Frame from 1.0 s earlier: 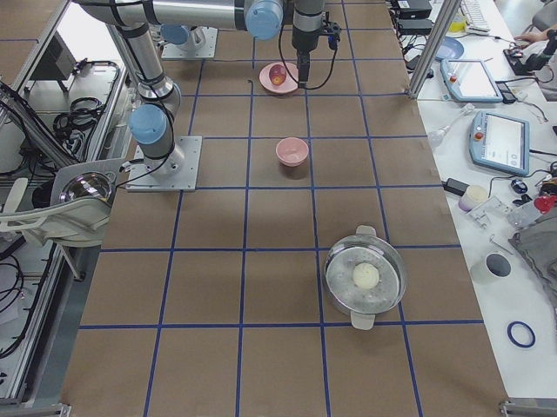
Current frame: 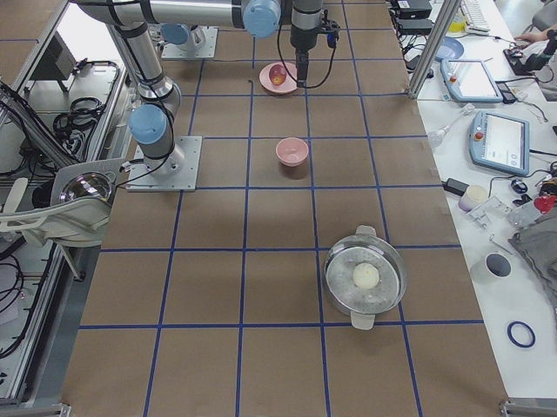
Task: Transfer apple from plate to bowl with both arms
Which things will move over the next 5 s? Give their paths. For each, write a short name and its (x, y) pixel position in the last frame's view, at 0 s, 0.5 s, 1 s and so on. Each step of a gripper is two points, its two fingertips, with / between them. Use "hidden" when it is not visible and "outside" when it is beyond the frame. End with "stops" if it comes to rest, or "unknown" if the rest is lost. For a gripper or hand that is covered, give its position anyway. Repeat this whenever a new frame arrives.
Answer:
red apple: (278, 75) (278, 75) (278, 75) (278, 75) (278, 75) (278, 75) (278, 75) (278, 75) (281, 70) (286, 63) (292, 57)
pink bowl: (292, 151) (292, 151) (292, 151) (292, 151) (292, 151) (292, 151) (292, 151) (292, 151) (293, 145) (295, 137) (297, 128)
right gripper: (300, 87)/(303, 82) (300, 87)/(303, 82) (299, 87)/(302, 82) (300, 91)/(303, 86) (302, 100)/(307, 95) (302, 117)/(307, 111) (300, 142)/(305, 136) (297, 166)/(303, 161) (296, 166)/(302, 163) (296, 154)/(303, 153) (296, 142)/(303, 143)
left gripper: outside outside outside outside outside outside outside (278, 77)/(279, 71) (282, 73)/(283, 67) (287, 66)/(288, 60) (292, 60)/(293, 54)

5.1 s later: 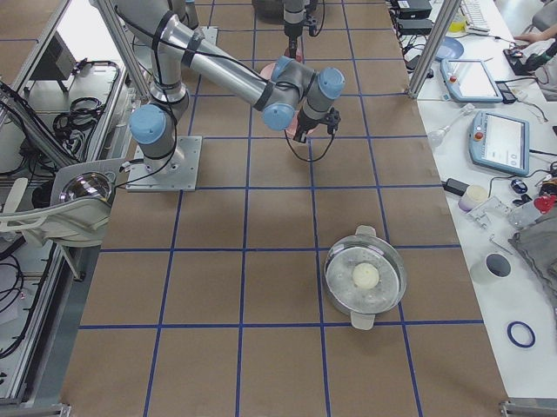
red apple: (292, 56) (295, 48) (296, 44) (294, 47) hidden hidden hidden (285, 109) stops
pink bowl: (297, 127) (292, 114) (288, 106) (287, 109) stops
right gripper: (296, 141)/(303, 142) (291, 127)/(298, 127) (288, 118)/(295, 117) (289, 121)/(295, 119) (304, 124)/(309, 118) (308, 128)/(313, 122) (309, 133)/(313, 126) (310, 133)/(314, 127) (312, 119)/(316, 112) (308, 85)/(312, 79) (304, 76)/(307, 70)
left gripper: (292, 59)/(293, 53) (296, 52)/(296, 46) (297, 48)/(297, 42) (294, 50)/(295, 44) (290, 71)/(291, 65) (289, 87)/(289, 81) (289, 101)/(287, 95) (288, 103)/(286, 96) (284, 70)/(284, 63) outside outside

